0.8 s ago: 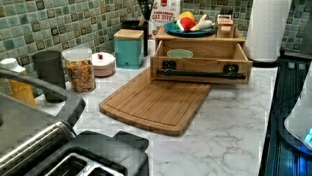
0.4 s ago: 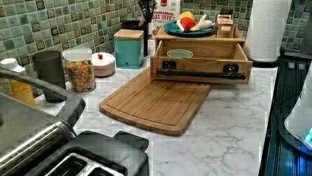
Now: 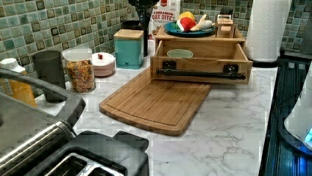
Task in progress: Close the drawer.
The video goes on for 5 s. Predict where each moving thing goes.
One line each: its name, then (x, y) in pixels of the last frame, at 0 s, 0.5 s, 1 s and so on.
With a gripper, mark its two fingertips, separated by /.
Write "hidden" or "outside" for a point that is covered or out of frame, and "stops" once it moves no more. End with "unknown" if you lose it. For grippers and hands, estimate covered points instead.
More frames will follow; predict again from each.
wooden drawer with black handle: (200, 63) (200, 63) (200, 63) (200, 63) (200, 63) (200, 63) (200, 63) (200, 62) (200, 60) (200, 58) (200, 55)
black robot gripper: (145, 32)/(146, 30) (144, 44)/(146, 41) (145, 56)/(146, 53) (153, 67)/(154, 64) (167, 76)/(168, 73) (186, 91)/(187, 88) (193, 89)/(194, 86) (194, 83)/(195, 80) (194, 80)/(195, 77) (194, 76)/(195, 74) (197, 71)/(198, 69)

